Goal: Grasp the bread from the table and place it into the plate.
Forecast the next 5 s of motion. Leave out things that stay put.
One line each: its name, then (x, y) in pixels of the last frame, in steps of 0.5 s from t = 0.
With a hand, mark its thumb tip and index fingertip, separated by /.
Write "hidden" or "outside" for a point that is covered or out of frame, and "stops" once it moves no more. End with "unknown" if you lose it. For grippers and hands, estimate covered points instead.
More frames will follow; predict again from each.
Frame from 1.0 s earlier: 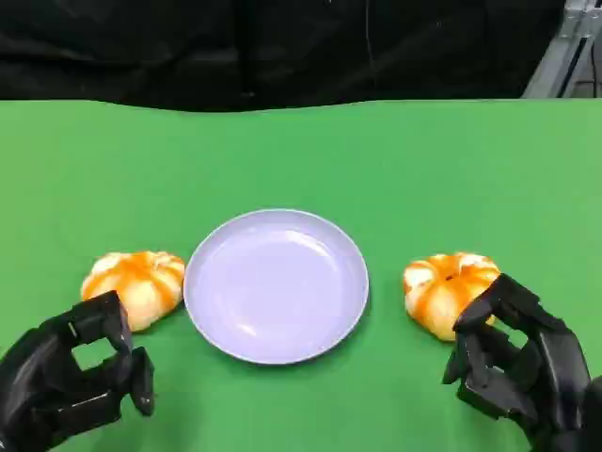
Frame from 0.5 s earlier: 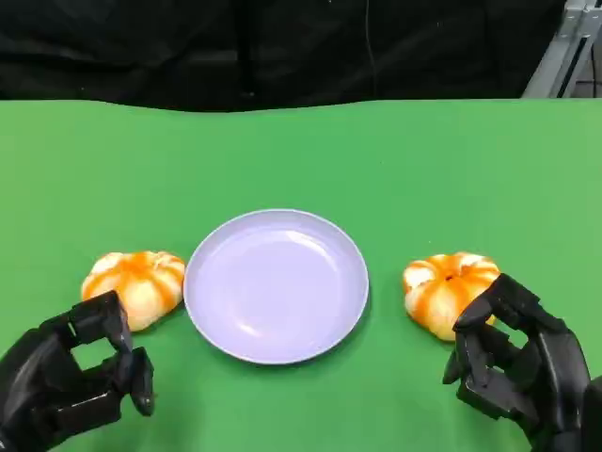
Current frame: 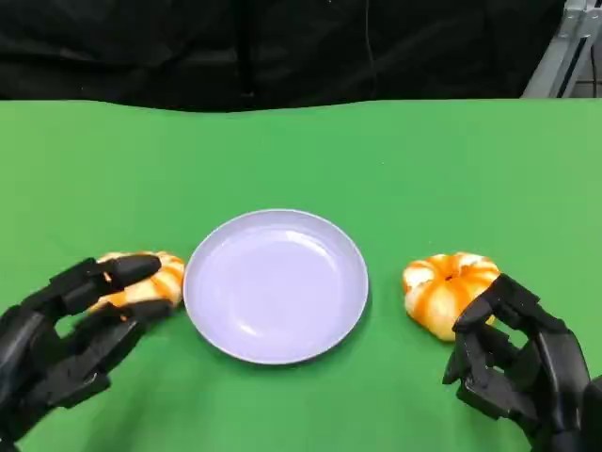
orange-striped round bread: (134, 290) (134, 290) (134, 290) (134, 290) (134, 290) (134, 290) (136, 289) (138, 285) (156, 244) (207, 244) (257, 257)
left robot hand: (169, 306)/(158, 263) (164, 319)/(164, 237) (160, 328)/(168, 230) (157, 331)/(168, 253) (151, 329)/(162, 260) (146, 327)/(155, 263) (141, 317)/(152, 270) (141, 311)/(145, 272) (156, 283)/(161, 231) (205, 285)/(214, 231) (252, 297)/(266, 239)

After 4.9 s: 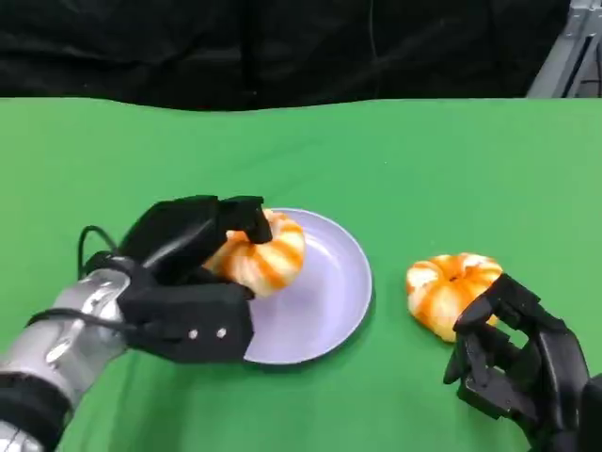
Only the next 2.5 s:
orange-striped round bread: (254, 253) (271, 274) (288, 294) stops
left robot hand: (250, 294)/(262, 240) (261, 308)/(279, 234) (271, 322)/(295, 229) (229, 300)/(257, 263) (146, 372)/(136, 310) (111, 396)/(93, 337)

